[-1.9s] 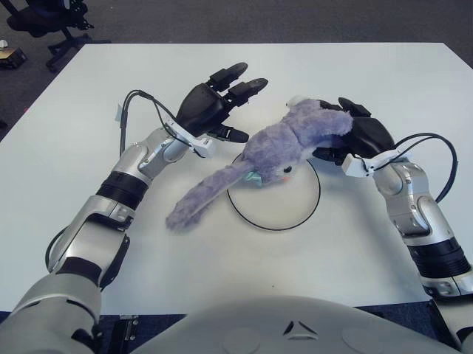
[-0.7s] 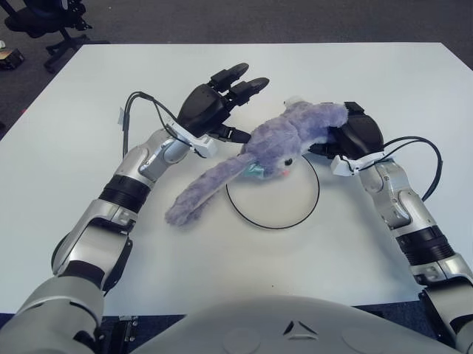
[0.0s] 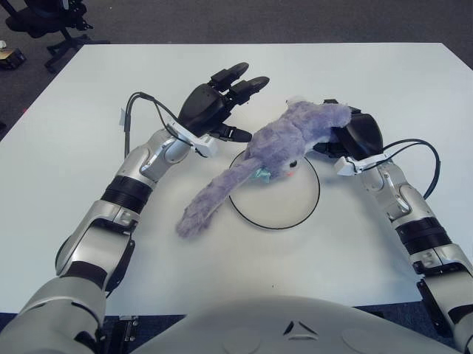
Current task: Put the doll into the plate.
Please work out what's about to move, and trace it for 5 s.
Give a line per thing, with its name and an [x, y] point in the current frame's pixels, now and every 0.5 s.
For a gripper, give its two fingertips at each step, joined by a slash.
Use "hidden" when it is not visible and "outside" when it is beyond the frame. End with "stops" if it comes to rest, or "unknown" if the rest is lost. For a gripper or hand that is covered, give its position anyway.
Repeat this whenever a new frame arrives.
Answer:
purple plush rabbit: [275, 150] [283, 144] [295, 135] [313, 134] [333, 142] [349, 145] [341, 135] [335, 141] [332, 146] stops
left gripper: [251, 137]/[269, 79] [251, 136]/[267, 78] [250, 135]/[265, 74] [248, 134]/[260, 71] [248, 134]/[259, 70] [249, 133]/[259, 67] [247, 125]/[253, 57] [246, 113]/[248, 41] [245, 111]/[248, 38] stops
right gripper: [312, 148]/[319, 106] [322, 139]/[334, 102] [333, 124]/[346, 84] [348, 110]/[351, 66] [360, 105]/[344, 63] [368, 101]/[336, 61] [365, 91]/[346, 52] [355, 97]/[343, 65] [350, 103]/[341, 75] [342, 99]/[335, 74] [329, 88]/[327, 67]

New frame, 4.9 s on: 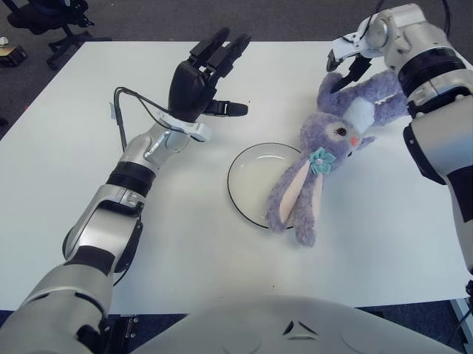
left gripper: [248, 110]/[249, 36] [248, 111]/[250, 38] [248, 112]/[250, 40] [248, 113]/[251, 42] [249, 115]/[253, 44] [248, 116]/[252, 47] [246, 115]/[248, 49] [245, 115]/[246, 49] [245, 114]/[246, 50] [246, 114]/[247, 50] [248, 114]/[250, 51]
right gripper: [331, 92]/[328, 71] [323, 69]/[320, 49] [331, 36]/[335, 22] [341, 14]/[349, 1] [359, 39]/[356, 5] [371, 72]/[357, 28] [377, 96]/[358, 49] [377, 112]/[357, 65] [374, 124]/[350, 79] [370, 133]/[341, 89] [358, 142]/[324, 98]

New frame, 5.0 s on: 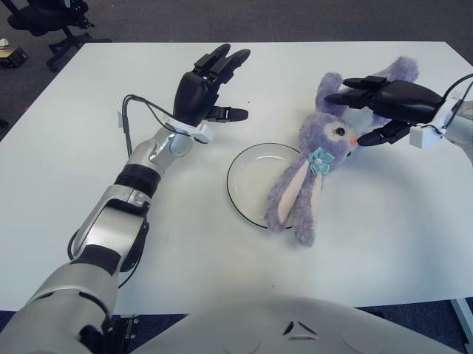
purple plush rabbit: [334, 145] [333, 142] [327, 137] [323, 132] [322, 128] [325, 129] [327, 130] [330, 129] [336, 126] [343, 124] [345, 124]
right gripper: [358, 142]/[324, 98] [347, 145]/[315, 104] [332, 145]/[302, 109] [324, 141]/[297, 108] [321, 138]/[297, 109] [325, 138]/[305, 112] [331, 142]/[311, 113] [332, 142]/[313, 111] [334, 139]/[316, 107] [338, 136]/[321, 104] [341, 136]/[325, 101]

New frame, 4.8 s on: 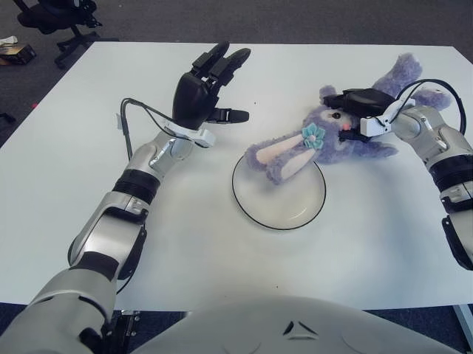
purple plush rabbit: [344, 124] [347, 125] [349, 124] [351, 120] [354, 116] [355, 110] [343, 110] [323, 120] [301, 131] [294, 148] [296, 168]
left gripper: [248, 117]/[250, 50] [248, 117]/[249, 50] [248, 117]/[248, 50] [248, 116]/[248, 50] [247, 116]/[248, 50] [247, 116]/[247, 51] [245, 113]/[242, 50] [234, 105]/[226, 44] [219, 94]/[203, 37] [212, 89]/[193, 34] [210, 88]/[189, 34]
right gripper: [338, 136]/[323, 103] [344, 136]/[328, 99] [348, 136]/[333, 95] [349, 133]/[337, 90] [352, 128]/[341, 84] [354, 122]/[344, 74] [347, 120]/[328, 69] [333, 123]/[305, 73] [317, 127]/[285, 79] [312, 133]/[271, 90] [313, 142]/[262, 103]

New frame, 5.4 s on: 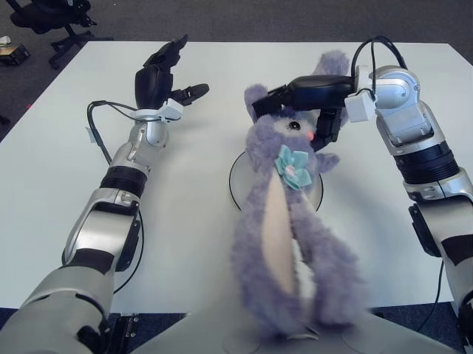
purple plush rabbit: [297, 184] [310, 189] [322, 194] [324, 198] [322, 198] [316, 197] [311, 197] [310, 196] [308, 193] [306, 190] [306, 190]
left gripper: [208, 88]/[187, 35] [208, 88]/[187, 35] [208, 88]/[186, 35] [209, 88]/[187, 35] [211, 88]/[189, 35] [212, 88]/[191, 37] [213, 89]/[192, 38] [214, 90]/[193, 40] [215, 92]/[195, 43] [217, 93]/[197, 45] [219, 94]/[200, 46]
right gripper: [313, 148]/[255, 113] [324, 152]/[259, 123] [336, 156]/[262, 133] [335, 169]/[268, 142] [333, 175]/[270, 145] [330, 177]/[268, 150] [328, 178]/[262, 150] [324, 171]/[250, 133] [323, 160]/[243, 106] [323, 147]/[247, 81] [319, 119]/[261, 46]

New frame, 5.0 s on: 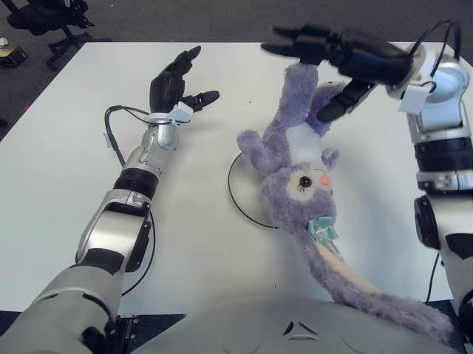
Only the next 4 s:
left gripper: [219, 94]/[200, 46] [219, 95]/[200, 49] [219, 97]/[200, 51] [215, 96]/[196, 51] [201, 89]/[184, 52] [182, 76]/[175, 65] [185, 86]/[176, 71] [188, 95]/[177, 77] [190, 103]/[177, 82]
right gripper: [319, 119]/[261, 46] [331, 93]/[303, 28] [344, 67]/[344, 11] [351, 52]/[367, 0] [352, 53]/[362, 5] [355, 53]/[362, 28] [348, 75]/[355, 54] [341, 97]/[349, 79] [335, 114]/[344, 100]

